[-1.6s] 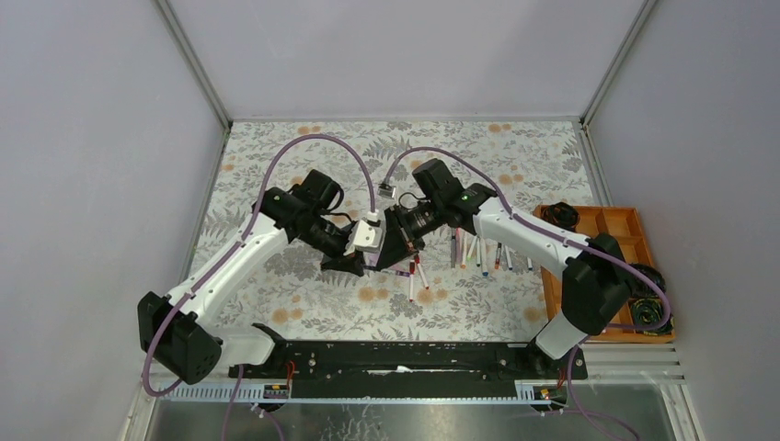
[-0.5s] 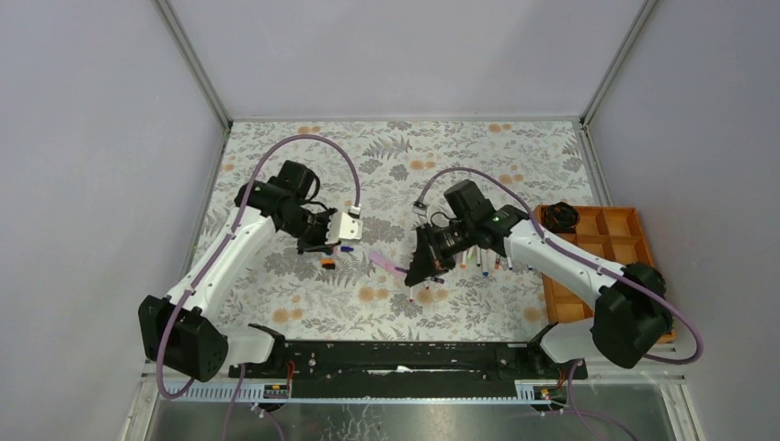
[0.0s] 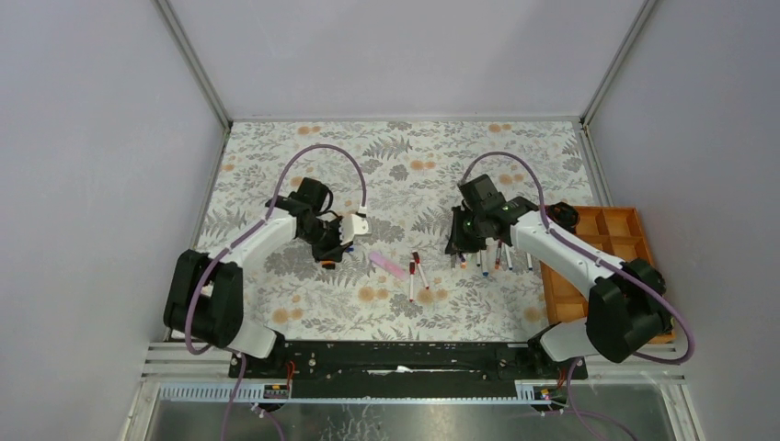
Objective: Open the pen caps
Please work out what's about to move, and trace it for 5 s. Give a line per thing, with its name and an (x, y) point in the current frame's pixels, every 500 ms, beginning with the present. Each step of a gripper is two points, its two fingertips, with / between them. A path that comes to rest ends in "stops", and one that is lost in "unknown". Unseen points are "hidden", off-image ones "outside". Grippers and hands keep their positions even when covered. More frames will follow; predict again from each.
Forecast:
white marker with red tip: (422, 270) (422, 270) (422, 270) (422, 270) (423, 270) (426, 268) (414, 266) (391, 267) (385, 271) (386, 269) (388, 260)
red marker cap: (416, 257) (416, 257) (416, 257) hidden hidden hidden hidden (379, 255) (369, 262) (367, 268) hidden
robot's left gripper: (341, 258)/(341, 260) (346, 247)/(347, 251) (344, 223)/(353, 245) (338, 198)/(353, 228) (335, 206)/(349, 235) (335, 208)/(349, 237) (353, 232)/(360, 262) (368, 240)/(367, 273) (376, 260)/(374, 270) (371, 270)/(371, 272) (371, 267)/(371, 270)
robot's right gripper: (448, 251)/(449, 251) (472, 239)/(474, 239) (469, 233)/(476, 234) (434, 233)/(442, 233) (421, 268)/(427, 266) (425, 270)/(425, 270) (417, 255)/(417, 255) (391, 273)/(391, 273) (383, 272)/(383, 272) (376, 275)/(380, 275) (377, 279)/(377, 279)

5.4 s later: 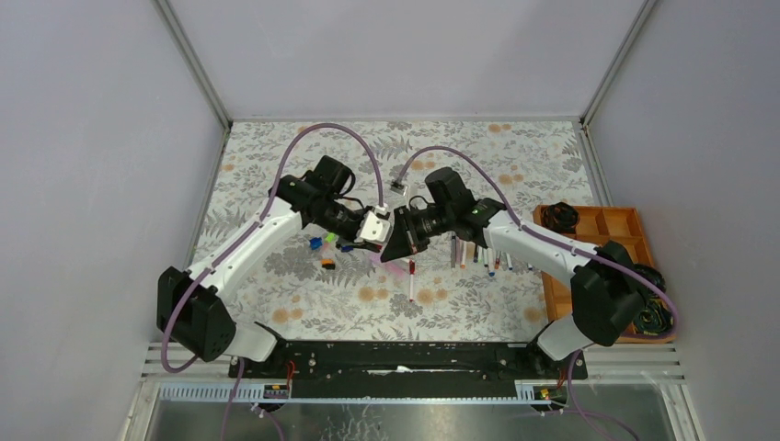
white marker with red tip: (390, 252) (423, 252) (464, 251) (475, 247) stops
white marker with red tip: (412, 281) (412, 281) (412, 281) (412, 281) (412, 281) (412, 281) (409, 283) (416, 279) (422, 270) (398, 260) (385, 279)
red marker cap: (412, 268) (412, 268) (412, 268) (412, 268) (412, 268) (412, 268) hidden hidden hidden (387, 246) (370, 267)
robot's left gripper: (378, 246)/(377, 249) (329, 235)/(329, 238) (337, 237)/(337, 240) (341, 244)/(342, 249) (345, 234)/(348, 244) (342, 194)/(351, 215) (322, 188)/(339, 215) (321, 191)/(338, 218) (330, 196)/(344, 224) (372, 235)/(371, 269) (376, 251)/(368, 282)
robot's right gripper: (385, 260)/(385, 260) (417, 289)/(417, 289) (451, 255)/(452, 255) (474, 238)/(475, 238) (469, 239)/(479, 240) (433, 238)/(450, 238) (401, 284)/(419, 278) (412, 285)/(416, 284) (426, 269)/(427, 268) (393, 263)/(393, 263) (385, 280)/(386, 280)

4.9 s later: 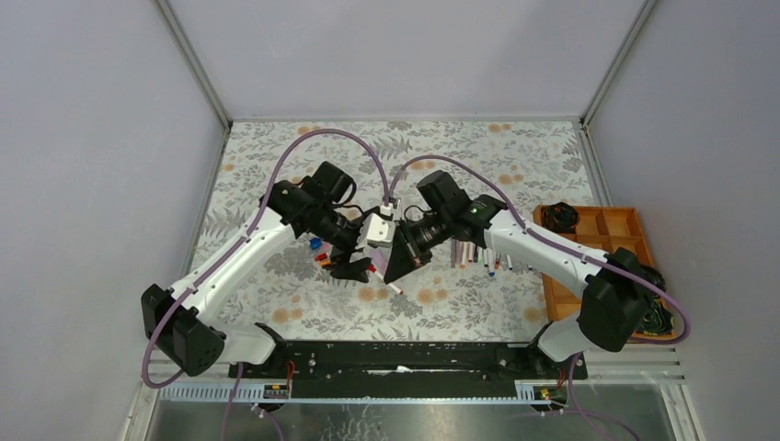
white marker with red tip: (385, 279) (385, 275) (388, 272) (390, 272) (391, 272) (408, 277) (437, 281) (476, 256) (486, 250) stops
red marker cap: (370, 267) (369, 267) (370, 266) (373, 266) (373, 266) hidden hidden (360, 233) (366, 236) stops
robot's left gripper: (377, 249)/(369, 281) (371, 261)/(369, 271) (370, 269)/(370, 270) (373, 258)/(368, 278) (371, 271)/(371, 272) (369, 259)/(368, 261) (337, 246)/(337, 248) (347, 241)/(347, 242) (350, 214)/(356, 243) (343, 189)/(354, 220) (322, 185)/(338, 215)
robot's right gripper: (386, 280)/(386, 280) (383, 276)/(383, 276) (378, 271)/(381, 271) (379, 273)/(379, 273) (379, 273)/(379, 273) (389, 272)/(389, 272) (427, 270)/(427, 270) (475, 233)/(475, 233) (483, 235)/(486, 236) (474, 228)/(486, 229) (385, 258)/(406, 250)

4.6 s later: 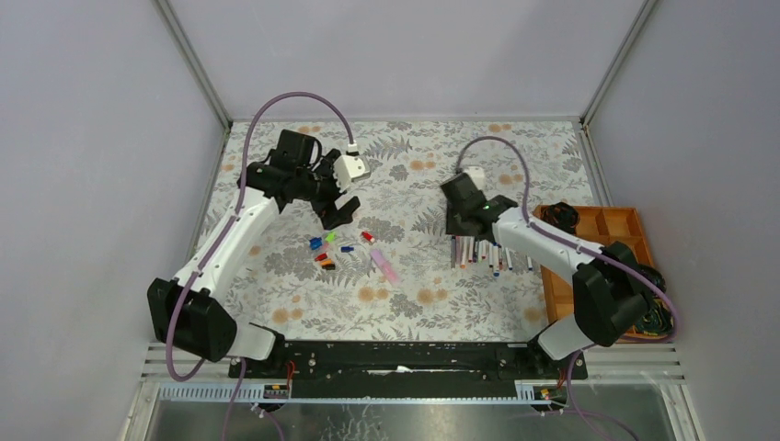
pink highlighter: (384, 264) (385, 265) (386, 265) (385, 267) (380, 274) (377, 276) (374, 275) (371, 271) (367, 300) (366, 309) (365, 309)
translucent pink highlighter cap: (377, 255) (377, 255) (377, 255) (375, 256) (369, 265) (366, 270) (363, 268) (360, 265) (354, 301) (352, 314) (352, 314)
robot's left gripper: (340, 188)/(352, 219) (321, 187)/(337, 217) (321, 195)/(335, 224) (330, 217)/(334, 249) (354, 241)/(344, 278) (368, 257)/(357, 287) (368, 270)/(365, 279) (365, 272)/(363, 279) (367, 259)/(360, 287) (325, 224)/(328, 249) (318, 222)/(326, 247)
robot's right gripper: (452, 227)/(465, 227) (380, 264)/(400, 255) (385, 270)/(392, 266) (387, 279)/(392, 275) (379, 281)/(382, 281) (374, 279)/(376, 280) (370, 275)/(372, 276) (369, 273)/(370, 273) (383, 273)/(383, 273) (376, 304)/(391, 285) (375, 321)/(375, 292)

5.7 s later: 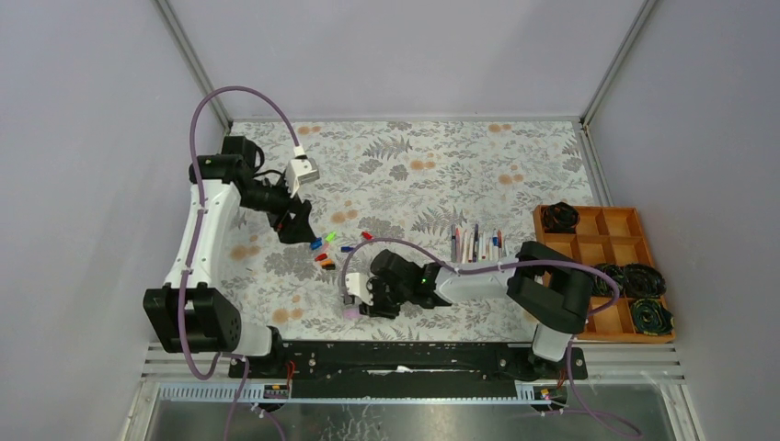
pink highlighter: (364, 309) (370, 299) (375, 289) (377, 283) (377, 275) (378, 274) (381, 275) (381, 275) (384, 278) (384, 277) hidden
translucent pink highlighter cap: (351, 313) (357, 298) (362, 284) (364, 277) (363, 267) (365, 267) (369, 269) (369, 270) (370, 273) (369, 273) hidden
robot's left gripper: (305, 213)/(316, 238) (315, 238)/(318, 267) (355, 268)/(347, 301) (364, 257)/(360, 288) (364, 245)/(359, 280) (367, 253)/(361, 287) (371, 266)/(367, 286) (370, 273)/(368, 282) (370, 273)/(367, 283) (373, 260)/(366, 286) (373, 255)/(367, 278)
robot's right gripper: (371, 315)/(370, 305) (379, 310)/(381, 302) (375, 292)/(378, 285) (382, 290)/(385, 284) (383, 284)/(386, 278) (379, 280)/(381, 274) (376, 278)/(378, 272) (376, 274)/(382, 265) (373, 280)/(373, 280) (374, 276)/(375, 276) (370, 268)/(370, 269)

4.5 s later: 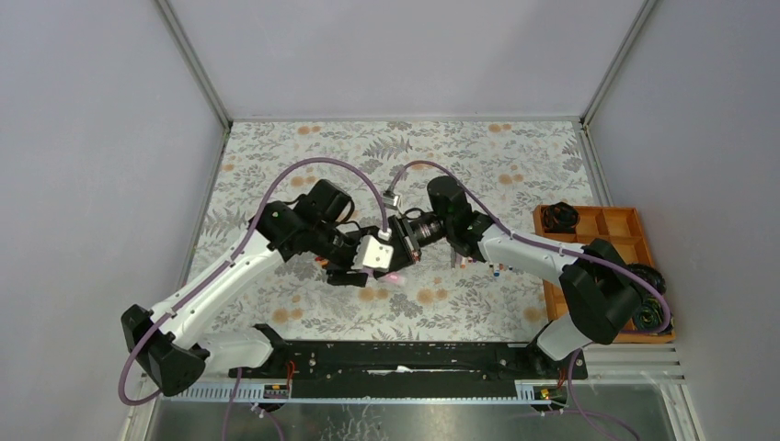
pink highlighter: (384, 277) hidden (384, 269) (384, 270) (387, 276) (427, 319) (434, 284) (441, 252) (444, 244) stops
translucent pink highlighter cap: (369, 273) hidden hidden hidden hidden hidden hidden hidden (357, 262) stops
robot's left gripper: (374, 260)/(366, 287) (373, 254)/(367, 277) (366, 258)/(360, 278) (371, 262)/(368, 270) (376, 263)/(373, 271) (329, 235)/(325, 243) (346, 250)/(345, 258) (352, 257)/(353, 264) (352, 249)/(358, 266) (349, 205)/(366, 232) (284, 159)/(315, 177)
robot's right gripper: (374, 275)/(375, 276) (369, 268)/(370, 268) (368, 268)/(369, 268) (369, 269)/(370, 270) (379, 276)/(379, 276) (421, 321)/(422, 321) (434, 273)/(436, 273) (434, 243)/(436, 243) (437, 239)/(439, 239) (428, 234)/(448, 236) (457, 206)/(491, 210)

